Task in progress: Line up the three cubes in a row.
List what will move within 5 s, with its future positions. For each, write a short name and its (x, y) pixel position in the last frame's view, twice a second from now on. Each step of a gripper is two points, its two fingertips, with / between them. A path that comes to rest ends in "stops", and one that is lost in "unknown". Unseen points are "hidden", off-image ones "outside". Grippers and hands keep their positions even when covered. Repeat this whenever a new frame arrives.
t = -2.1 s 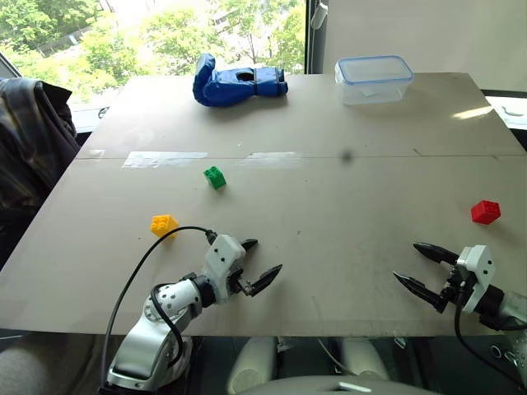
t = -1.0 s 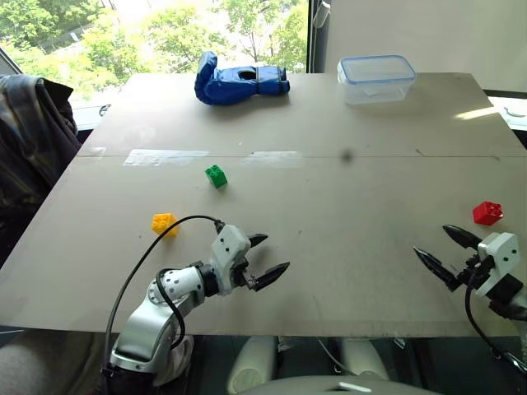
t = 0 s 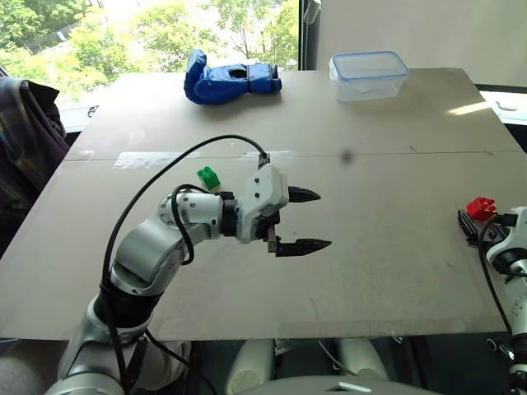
red toy cube: (482, 209) (447, 206) (404, 203) (368, 199) (368, 200) (368, 201) (371, 202) (371, 202) (371, 202) (369, 201) (374, 202)
green toy cube: (207, 178) (207, 178) (207, 178) (207, 178) (207, 178) (207, 178) (210, 175) hidden hidden hidden (290, 179)
yellow toy cube: hidden hidden hidden hidden hidden (153, 228) (157, 225) (157, 225) (157, 225) (164, 224) (187, 218)
left gripper: (321, 197)/(332, 243) (311, 194)/(323, 237) (297, 194)/(309, 236) (287, 195)/(298, 235) (242, 185)/(266, 204) (198, 175)/(234, 174) (190, 172)/(223, 172) (200, 174)/(231, 173) (200, 174)/(231, 173) (223, 175)/(240, 177) (285, 178)/(298, 188)
right gripper: (495, 206)/(459, 210) (459, 204)/(428, 206) (414, 202)/(389, 204) (378, 198)/(357, 201) (373, 187)/(351, 205) (368, 176)/(346, 209) (357, 180)/(340, 218) (357, 179)/(338, 216) (354, 180)/(335, 216) (364, 176)/(343, 208) (390, 181)/(367, 210)

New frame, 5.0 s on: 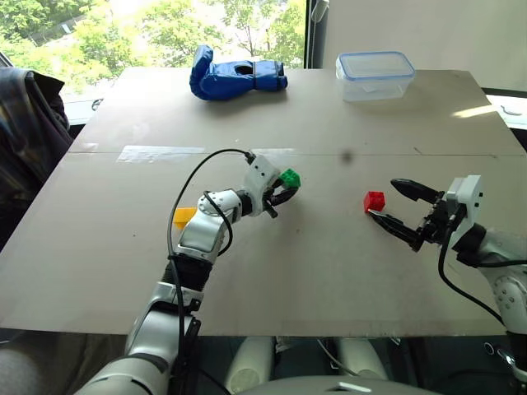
green toy cube: (290, 179) (315, 193) (325, 203) (325, 201) stops
left gripper: (285, 178)/(298, 188) (313, 188)/(320, 204) (324, 197)/(328, 214) (324, 196)/(329, 212) (324, 194)/(329, 212) (324, 187)/(329, 216) (319, 183)/(325, 211) (311, 183)/(316, 212) (297, 189)/(300, 220) (231, 203)/(239, 237) (196, 200)/(199, 234)
right gripper: (390, 181)/(367, 210) (402, 197)/(379, 225) (408, 206)/(384, 234) (409, 206)/(384, 234) (409, 206)/(384, 234) (408, 207)/(384, 235) (408, 207)/(383, 235) (405, 207)/(381, 236) (399, 207)/(376, 237) (381, 201)/(363, 235) (370, 203)/(356, 239)

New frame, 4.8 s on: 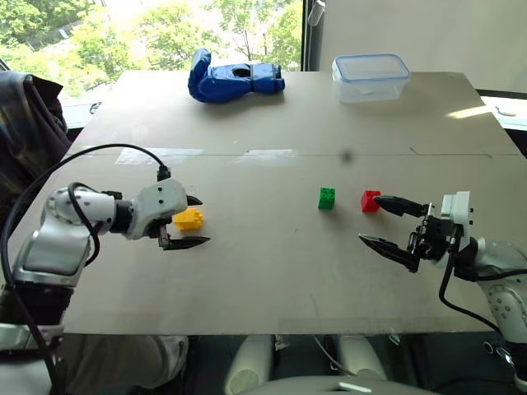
yellow toy cube: (188, 219) (185, 220) (184, 220) (183, 221) (183, 221) (210, 207) (281, 178) (283, 189) (285, 200) (282, 200) (277, 200)
left gripper: (203, 203)/(211, 239) (186, 194)/(182, 228) (192, 199)/(184, 231) (193, 205)/(182, 238) (191, 210)/(184, 236) (212, 200)/(213, 218) (284, 172)/(289, 186) (286, 183)/(290, 197) (287, 194)/(291, 208) (282, 190)/(287, 209) (275, 186)/(281, 210)
right gripper: (373, 198)/(358, 235) (366, 210)/(352, 247) (366, 213)/(352, 249) (364, 212)/(351, 251) (358, 216)/(348, 259) (357, 208)/(347, 253) (358, 200)/(348, 242) (361, 203)/(350, 244) stops

